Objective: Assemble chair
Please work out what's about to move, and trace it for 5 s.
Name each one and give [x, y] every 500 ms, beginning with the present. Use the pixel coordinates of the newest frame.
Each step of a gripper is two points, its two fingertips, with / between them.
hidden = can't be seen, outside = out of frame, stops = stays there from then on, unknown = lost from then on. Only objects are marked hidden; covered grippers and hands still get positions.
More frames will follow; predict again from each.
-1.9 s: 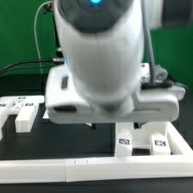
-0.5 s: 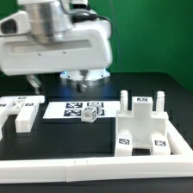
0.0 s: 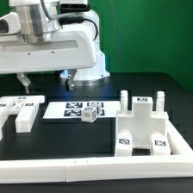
white chair backrest: [16, 111] [16, 111] [16, 111] [16, 111] [16, 111] [18, 111] [20, 106] [37, 92] [57, 76] [78, 64] [98, 64]
gripper: [34, 92]/[65, 90] [25, 95]/[54, 92] [21, 99]/[49, 97] [14, 107]/[41, 105] [17, 115]/[44, 113] [20, 116]/[42, 114] [25, 114]/[37, 113] [46, 82]/[59, 81] [53, 79]/[66, 78] [83, 67]/[98, 67] [99, 66]/[114, 66]

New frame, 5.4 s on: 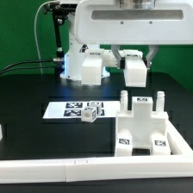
white chair backrest: [114, 64] [131, 68] [141, 72] [143, 78] [142, 85] [138, 91] [132, 96] [130, 99] [129, 104] stops
white chair seat with legs: [142, 127] [142, 127] [142, 127] [142, 127] [140, 127] [136, 127] [131, 127] [128, 127] stops
gripper: [125, 68]/[141, 68] [145, 74]/[161, 74] [152, 74]/[168, 75] [153, 83]/[168, 84] [155, 87]/[170, 87] [149, 95]/[164, 95] [147, 100]/[163, 100] [138, 98]/[171, 100] [137, 96]/[172, 97] [132, 79]/[168, 79] [101, 75]/[134, 72]

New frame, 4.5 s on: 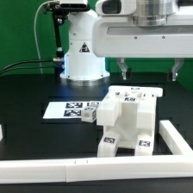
gripper: [132, 79]/[168, 79] [101, 75]/[134, 72] [91, 73]/[123, 70] [69, 80]/[98, 77] [57, 88]/[85, 85] [58, 93]/[86, 90] [63, 99]/[89, 98] [59, 100]/[83, 99] [61, 102]/[81, 103] [65, 105]/[84, 107] [71, 109]/[88, 113]

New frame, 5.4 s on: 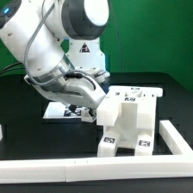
white cube nut: [89, 114] [89, 114] [86, 113] [60, 110] [57, 111] [43, 119] [43, 119] [43, 119] [43, 119] [42, 118] [40, 117]
gripper: [75, 110]/[93, 114] [76, 111]/[95, 116] [81, 113]/[89, 115] [56, 111]/[64, 112] [51, 112]/[59, 112] [38, 118]/[46, 119] [32, 117]/[49, 119] [22, 112]/[41, 114] [24, 112]/[41, 116] [31, 115]/[46, 121] [35, 116]/[41, 119]

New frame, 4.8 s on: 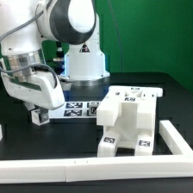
white cube nut: [40, 117] [39, 117] [40, 117] [38, 116] [34, 116] [31, 115] stops
gripper: [34, 116]/[42, 119] [36, 116]/[38, 120] [40, 116]/[36, 120] [41, 116]/[32, 119] [38, 119]/[27, 119] [41, 117]/[20, 117] [43, 104]/[18, 107] [39, 100]/[21, 103] [37, 84]/[34, 82] [32, 84]/[41, 82] [26, 84]/[51, 79]

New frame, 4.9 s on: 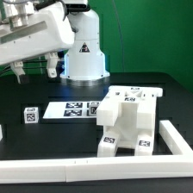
gripper: [25, 83]/[49, 79] [23, 85]/[53, 80] [27, 99]/[58, 93] [29, 101]/[58, 95] [25, 103]/[55, 100] [14, 101]/[43, 98] [13, 104]/[42, 100] [14, 108]/[42, 106] [17, 109]/[43, 106] [19, 114]/[45, 111] [19, 115]/[42, 114]

